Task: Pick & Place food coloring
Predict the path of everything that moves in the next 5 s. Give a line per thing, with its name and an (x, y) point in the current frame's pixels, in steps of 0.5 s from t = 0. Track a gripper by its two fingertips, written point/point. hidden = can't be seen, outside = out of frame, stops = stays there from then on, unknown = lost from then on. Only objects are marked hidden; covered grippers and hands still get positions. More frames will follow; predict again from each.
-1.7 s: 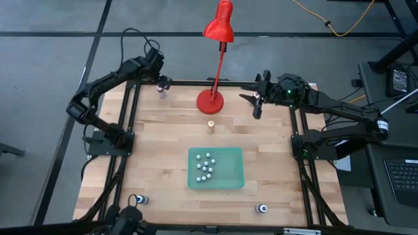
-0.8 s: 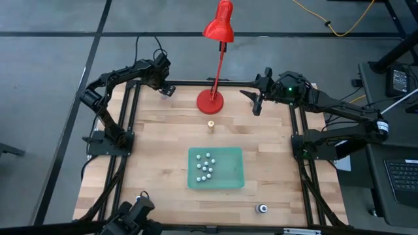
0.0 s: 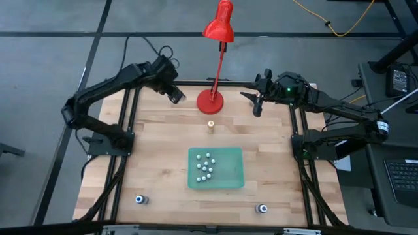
maroon food coloring bottle: (178, 95) (194, 118) (210, 140) (217, 145) hidden (221, 155) stops
robot's left gripper: (175, 90)/(179, 94) (192, 115)/(195, 120) (208, 135)/(209, 142) (218, 143)/(218, 149) (221, 149)/(221, 155) (222, 152)/(222, 158) (222, 150)/(222, 158) (222, 145)/(221, 155) (199, 142)/(199, 152) (157, 171)/(158, 182) (147, 181)/(150, 191)
robot's right gripper: (240, 92)/(242, 86) (240, 95)/(242, 89) (240, 97)/(242, 91) (242, 100)/(243, 94) (242, 100)/(243, 94) (242, 100)/(243, 95) (241, 101)/(243, 95) (242, 103)/(244, 97) (245, 108)/(246, 102) (253, 118)/(253, 113) (252, 120)/(252, 115)

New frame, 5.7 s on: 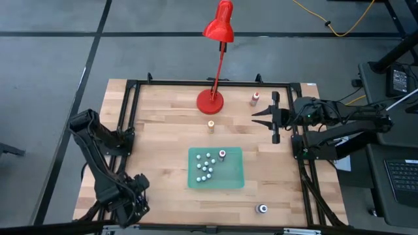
blue food coloring bottle: (142, 200) hidden hidden hidden (160, 204) (188, 192) (202, 171) (213, 167) (220, 164) stops
robot's left gripper: (135, 190)/(143, 202) (139, 193)/(147, 206) (140, 194)/(145, 202) (141, 201)/(144, 206) (159, 204)/(161, 211) (186, 188)/(187, 195) (201, 165)/(201, 172) (210, 161)/(210, 168) (222, 155)/(221, 162) (222, 163)/(221, 170) (220, 164)/(220, 170)

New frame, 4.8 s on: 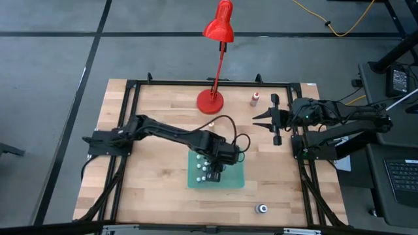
robot's left gripper: (221, 162)/(220, 168) (219, 166)/(218, 172) (219, 164)/(219, 170) (219, 163)/(219, 172) (218, 156)/(218, 166) (206, 150)/(209, 160) (203, 147)/(208, 156) (201, 156)/(205, 166) (200, 161)/(202, 171) (199, 164)/(200, 175) (199, 165)/(200, 175)
robot's right gripper: (253, 124)/(253, 120) (253, 126)/(253, 121) (253, 126)/(253, 121) (253, 126)/(253, 121) (261, 141)/(259, 136) (278, 175)/(274, 172) (286, 193)/(282, 190) (281, 206)/(273, 194) (265, 216)/(261, 201) (261, 218)/(261, 204) (261, 215)/(261, 205)

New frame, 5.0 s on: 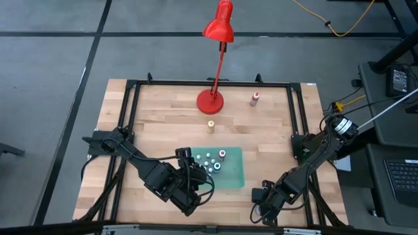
dark purple food coloring bottle: (261, 209) hidden hidden hidden hidden hidden hidden (221, 178) stops
robot's left gripper: (199, 165)/(200, 175) (199, 165)/(200, 175) (198, 163)/(200, 174) (191, 153)/(195, 164) stops
robot's right gripper: (261, 215)/(261, 205) (263, 214)/(263, 206) (251, 198)/(250, 189) (232, 177)/(231, 169) (228, 179)/(228, 172) (225, 181)/(224, 174) (223, 180)/(223, 173) (223, 181)/(223, 174) (223, 182)/(222, 173) (232, 173)/(231, 163) (245, 140)/(246, 129)

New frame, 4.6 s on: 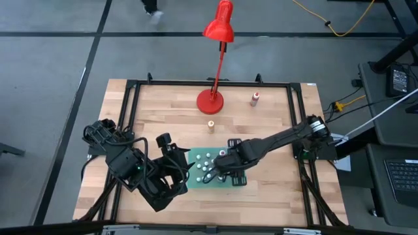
red food coloring bottle: (255, 99) (255, 99) (255, 99) (255, 99) (255, 99) (255, 99) (254, 100) (254, 102) (259, 112) (260, 135) (245, 155)
robot's left gripper: (190, 151)/(194, 162) (190, 150)/(194, 162) (193, 139)/(199, 150) (196, 127)/(202, 137) (197, 126)/(203, 136) (197, 126)/(203, 136) (198, 125)/(203, 135) (198, 124)/(203, 134) (197, 116)/(203, 125) (196, 107)/(201, 117) (193, 104)/(199, 114)
robot's right gripper: (233, 170)/(232, 160) (250, 131)/(252, 121) (256, 106)/(259, 95) (257, 96)/(264, 86) (253, 100)/(259, 91) (252, 100)/(258, 92) (254, 99)/(256, 95) (253, 100)/(255, 95) (262, 113)/(262, 107) (261, 136)/(260, 130) (246, 158)/(244, 151)

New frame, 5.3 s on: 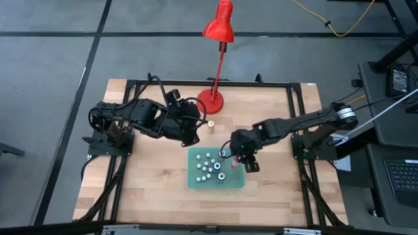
red food coloring bottle: (236, 161) (232, 155) stops
robot's left gripper: (194, 107)/(199, 118) (194, 109)/(198, 120) (194, 110)/(199, 120) (194, 111)/(199, 122) (194, 112)/(198, 122) (194, 112)/(198, 122) (194, 102)/(199, 112) (196, 104)/(199, 114) (208, 105)/(210, 113) (210, 116)/(213, 128) (212, 120)/(214, 131)
robot's right gripper: (239, 162)/(237, 155) (234, 159)/(234, 152) (233, 156)/(233, 149) (232, 157)/(231, 150) (231, 156)/(231, 146) (240, 146)/(242, 134) (259, 123)/(262, 112) (275, 136)/(273, 127) (266, 141)/(266, 140) (263, 143)/(263, 143) (263, 143)/(263, 143)

